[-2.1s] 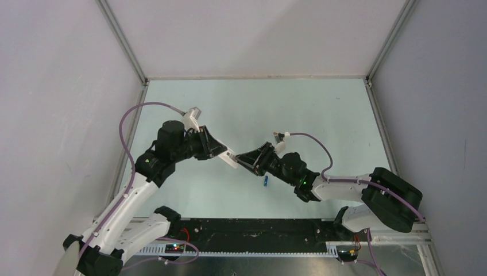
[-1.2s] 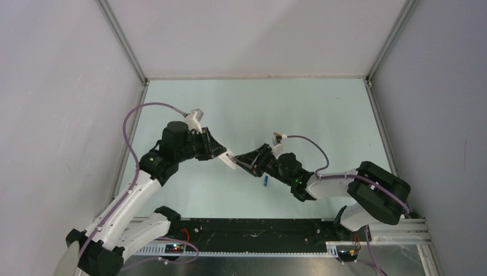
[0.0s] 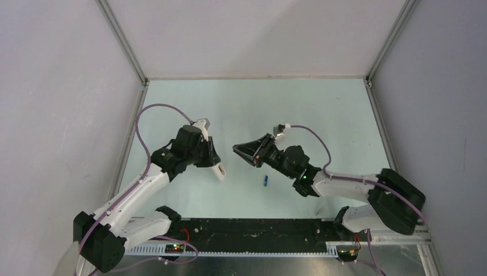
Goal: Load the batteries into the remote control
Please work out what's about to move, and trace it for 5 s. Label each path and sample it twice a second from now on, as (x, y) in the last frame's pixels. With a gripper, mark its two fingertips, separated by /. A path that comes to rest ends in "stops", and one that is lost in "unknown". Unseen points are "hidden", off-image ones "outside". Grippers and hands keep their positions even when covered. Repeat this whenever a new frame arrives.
white remote control: (216, 166) (217, 165) (219, 164) (221, 164) (224, 160) (226, 157) (226, 155) (223, 156) (224, 161) (226, 166) (224, 168)
small white battery cover: hidden hidden (349, 198) (349, 198) (349, 197) (349, 196) (344, 185) (321, 172) (309, 169) hidden hidden
robot's left gripper: (215, 159)/(219, 159) (214, 158)/(218, 158) (218, 155)/(222, 155) (219, 156)/(223, 156) (221, 152)/(225, 152) (224, 149)/(228, 148) (224, 148)/(228, 148) (219, 147)/(223, 146) (222, 153)/(226, 153) (225, 158)/(228, 161) (223, 163)/(225, 166)
robot's right gripper: (234, 145)/(234, 148) (287, 151)/(292, 155) (327, 162)/(336, 175) (346, 186)/(353, 204) (352, 191)/(354, 209) (351, 193)/(353, 207) (349, 183)/(350, 187) (320, 170)/(322, 172) (302, 161)/(316, 171) (275, 171)/(286, 173) (259, 172)/(268, 172)

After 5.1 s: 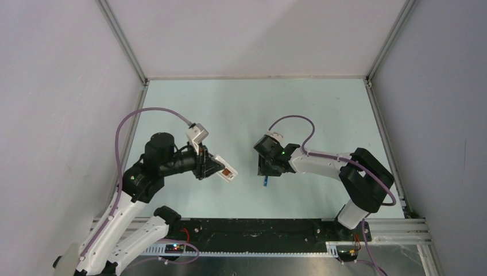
white remote control: (223, 168) (220, 164) (220, 165) (227, 169) (234, 172) (235, 173) (236, 176) (238, 181) stops
blue battery: (266, 181) (266, 181) (261, 172) (260, 165) (256, 166) (251, 171) (243, 176) stops
robot's left gripper: (222, 162)/(224, 165) (219, 159)/(222, 162) (220, 159)/(223, 162) (227, 162)/(230, 164) (231, 164)/(234, 166) (232, 165)/(234, 166) (236, 167)/(239, 168) stops
robot's right gripper: (260, 173)/(268, 174) (266, 177)/(268, 177) (260, 167)/(260, 167) (260, 156)/(260, 156) (255, 160)/(255, 159) (250, 170)/(250, 170) (236, 174)/(237, 174) (240, 174)/(240, 173) (241, 173)/(241, 173) (242, 176)/(243, 175) (243, 179)/(248, 172)

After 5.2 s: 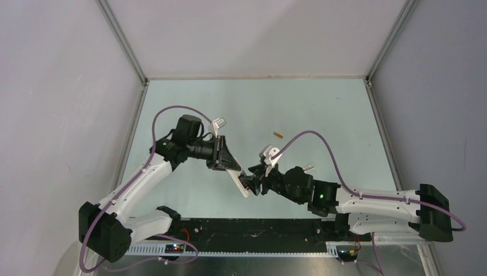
white remote control: (238, 179) (240, 178) (241, 174) (241, 172) (241, 172) (241, 170) (241, 169) (241, 169) (240, 167) stops
blue battery: (243, 179) (244, 180) (246, 176) (246, 173) (246, 173) (246, 173) (246, 172) (246, 172) stops
robot's left gripper: (238, 169)/(240, 168) (239, 169)/(241, 168) (239, 165)/(242, 164) (239, 163)/(242, 162) (240, 163)/(242, 162) (239, 161)/(242, 160) (240, 161)/(242, 160) (239, 160)/(242, 159) (239, 158)/(241, 157) (238, 156)/(240, 155) (237, 155)/(239, 154)
robot's right gripper: (241, 177)/(248, 169) (244, 177)/(255, 166) (254, 164)/(269, 173) (252, 162)/(263, 178) (245, 163)/(256, 180) (244, 164)/(254, 179) (242, 165)/(253, 179) (243, 166)/(252, 178) (242, 165)/(251, 176) (239, 165)/(247, 175) (240, 163)/(247, 173)

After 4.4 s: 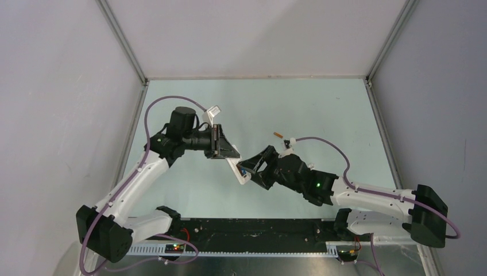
robot's right gripper: (239, 165)/(247, 175) (239, 164)/(247, 174) (240, 160)/(248, 169) (238, 157)/(246, 165) (239, 157)/(246, 165) (240, 156)/(247, 165) (241, 156)/(246, 161) (241, 158)/(247, 158) (243, 159)/(247, 157) (248, 163)/(254, 161) (253, 166)/(262, 161)

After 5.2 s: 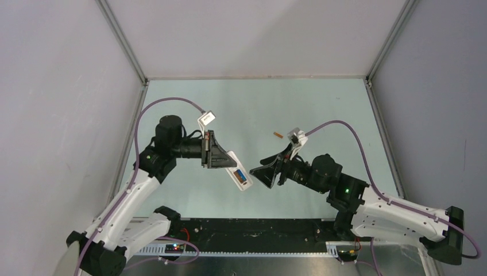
white remote control: (237, 171) (236, 165) (235, 159) (234, 152) (230, 143) (230, 141) (239, 153) (248, 169) (249, 177) (248, 176) (247, 169)
blue battery: (241, 175) (241, 168) (240, 161) (239, 153) (235, 142) (235, 140) (244, 150) (251, 165) (248, 175) (249, 174) (248, 166)
robot's left gripper: (236, 162)/(237, 163) (235, 166)/(235, 168) (232, 153)/(233, 155) (229, 143)/(230, 141) (223, 134)/(223, 132) (224, 132)/(224, 129) (224, 142)/(227, 140) (231, 159)/(233, 168) (241, 180)/(242, 189) (245, 187)/(246, 189) (247, 181)/(248, 183)
robot's right gripper: (251, 170)/(260, 161) (246, 176)/(258, 165) (248, 169)/(264, 160) (245, 155)/(259, 155) (236, 140)/(240, 142) (238, 139)/(239, 140) (248, 142)/(249, 141) (252, 163)/(253, 161) (248, 170)/(249, 168) (247, 170)/(247, 167) (249, 165)/(256, 158)

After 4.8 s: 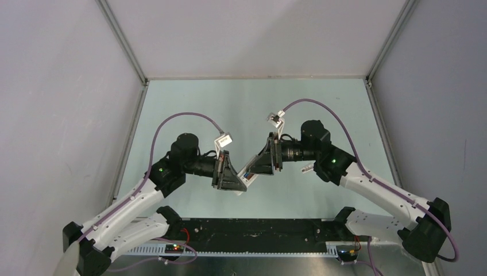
white remote control: (248, 175) (243, 161) (228, 151) (226, 152) (225, 154) (223, 153) stops
blue battery: (249, 174) (244, 157) (229, 146) (228, 147) (227, 149) (224, 148) stops
orange battery: hidden hidden (279, 135) hidden (279, 135) (279, 138) (280, 145) (280, 150) stops
robot's left gripper: (246, 186)/(247, 188) (241, 167)/(242, 169) (229, 160)/(231, 160) (228, 161)/(230, 162) (228, 163)/(230, 163) (224, 162)/(226, 162) stops
robot's right gripper: (246, 170)/(249, 165) (259, 149)/(268, 149) (277, 144)/(280, 146) (277, 123)/(280, 125) (278, 124)/(278, 124) (277, 129)/(277, 129) (276, 141)/(276, 141) (280, 144)/(284, 146) (279, 149)/(282, 153) (282, 150)/(285, 153) (285, 151)/(285, 152)

